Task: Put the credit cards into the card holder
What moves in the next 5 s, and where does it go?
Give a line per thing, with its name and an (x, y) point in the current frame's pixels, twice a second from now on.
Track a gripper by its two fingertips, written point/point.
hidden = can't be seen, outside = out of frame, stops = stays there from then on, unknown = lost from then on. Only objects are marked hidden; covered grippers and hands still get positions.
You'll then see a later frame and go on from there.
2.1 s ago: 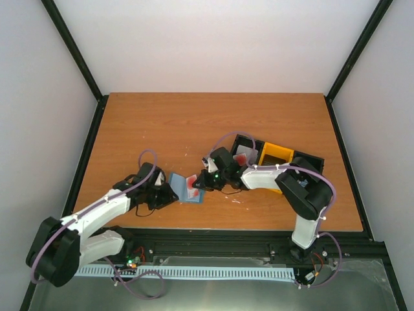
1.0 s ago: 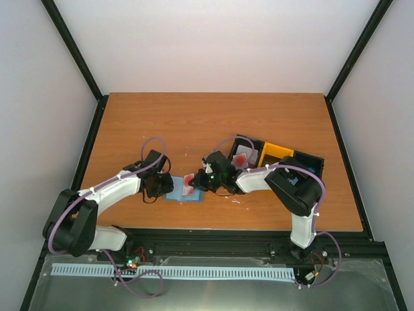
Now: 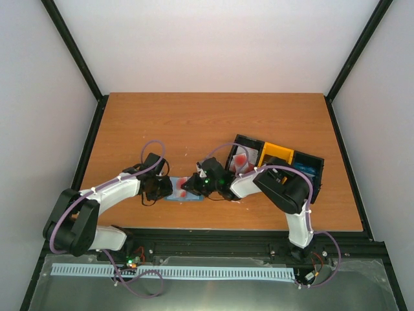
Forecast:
blue card holder: (183, 189) (185, 189) (186, 189) (186, 189) (186, 189) (186, 189) (186, 189) (187, 189) (189, 189) (191, 188) (196, 187)
robot's left gripper: (168, 194)/(172, 192) (169, 194)/(173, 192) (169, 194)/(174, 192) (169, 194)/(174, 192) (169, 187)/(177, 184) (176, 186)/(183, 183) (174, 194)/(181, 191) (172, 187)/(179, 184) (165, 193)/(173, 189) stops
robot's right gripper: (181, 187)/(182, 187) (180, 185)/(186, 188) (186, 187)/(189, 188) (180, 187)/(183, 188) (187, 179)/(196, 181) (191, 182)/(203, 181) (200, 188)/(212, 185) (193, 180)/(201, 179) (193, 187)/(201, 187) (196, 186)/(205, 186) (203, 181)/(215, 179)

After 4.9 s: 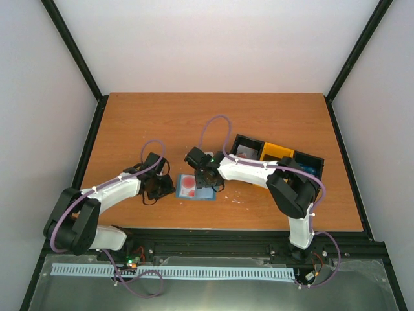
robot's right gripper: (201, 182)/(213, 180) (198, 183)/(205, 182) (201, 190)/(211, 189) (193, 188)/(203, 188) (183, 184)/(193, 184) (193, 175)/(204, 175) (204, 186)/(216, 186) (203, 187)/(213, 187) (192, 186)/(203, 186) (181, 185)/(191, 185) (186, 181)/(197, 181)

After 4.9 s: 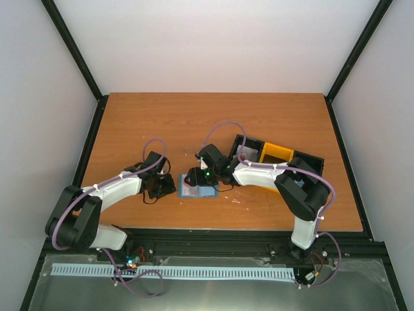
robot's left gripper: (169, 192)/(175, 189) (170, 187)/(176, 185) (170, 184)/(176, 182) (166, 180)/(174, 177) (181, 168)/(189, 165) (195, 179)/(200, 178) (190, 188)/(193, 187) (188, 190)/(192, 189) stops
robot's right gripper: (185, 181)/(196, 181) (194, 179)/(202, 179) (182, 179)/(191, 179) (182, 182)/(190, 182) (218, 144)/(229, 146) (212, 166)/(220, 165) (197, 181)/(202, 181) (205, 183)/(211, 182) (202, 183)/(214, 180) (201, 185)/(215, 180) (207, 183)/(219, 180)

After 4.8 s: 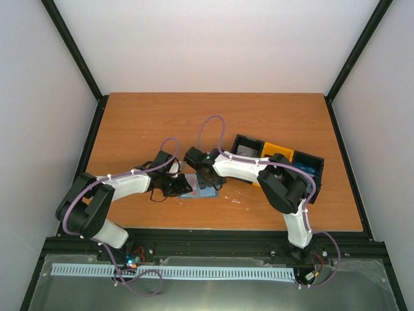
robot's left gripper: (188, 191)/(191, 190) (188, 191)/(191, 190) (188, 191)/(191, 190) (181, 184)/(186, 182) (176, 186)/(181, 184) (172, 189)/(176, 187) (170, 190)/(175, 188) (169, 183)/(176, 179) (178, 164)/(186, 162) stops
robot's right gripper: (206, 183)/(218, 180) (208, 181)/(217, 179) (205, 182)/(209, 181) (194, 183)/(204, 182) (185, 181)/(195, 182) (177, 180)/(186, 181) (176, 186)/(184, 187) (187, 168)/(197, 167) (232, 155)/(246, 154) (237, 157)/(251, 156) (234, 158)/(246, 158)

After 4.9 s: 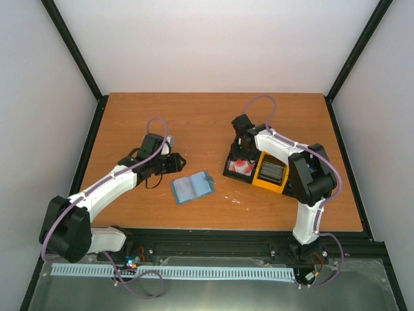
red and white credit card: (241, 161) (240, 161) (239, 160) (226, 164) (213, 167) (201, 172) (197, 185) (195, 186) (192, 187) (188, 187) (192, 189)
robot's left gripper: (177, 163)/(185, 162) (177, 163)/(185, 162) (177, 162)/(185, 161) (178, 160)/(186, 159) (176, 161)/(188, 158) (173, 182)/(184, 177) (169, 193)/(180, 189) (170, 195)/(178, 192) stops
robot's right gripper: (234, 158)/(247, 157) (234, 157)/(241, 157) (232, 158)/(237, 158) (239, 159)/(239, 159) (234, 145)/(234, 145) (201, 169)/(201, 169) (196, 181)/(197, 181) (195, 183)/(195, 183) (192, 183)/(192, 183) (186, 184)/(187, 184) (185, 182)/(193, 183)

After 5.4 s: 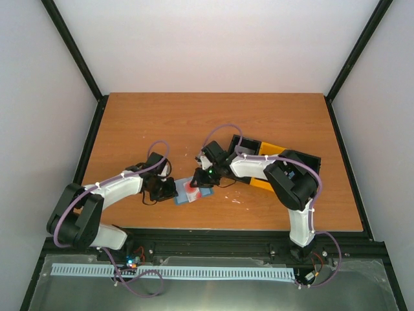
robot's left gripper: (173, 196)/(177, 195) (173, 197)/(178, 195) (173, 197)/(178, 195) (172, 197)/(177, 195) (171, 196)/(176, 194) (173, 194)/(179, 191) (173, 195)/(179, 193) (174, 195)/(178, 194) (169, 186)/(175, 184) (177, 160)/(187, 158) (186, 150)/(197, 151)
robot's right gripper: (191, 186)/(194, 186) (189, 181)/(190, 181) (186, 182)/(186, 182) (187, 185)/(187, 185) (182, 185)/(188, 185) (188, 183)/(198, 182) (187, 185)/(197, 185) (182, 186)/(190, 187) (188, 170)/(197, 169) (238, 142)/(248, 139) (233, 156)/(240, 150)

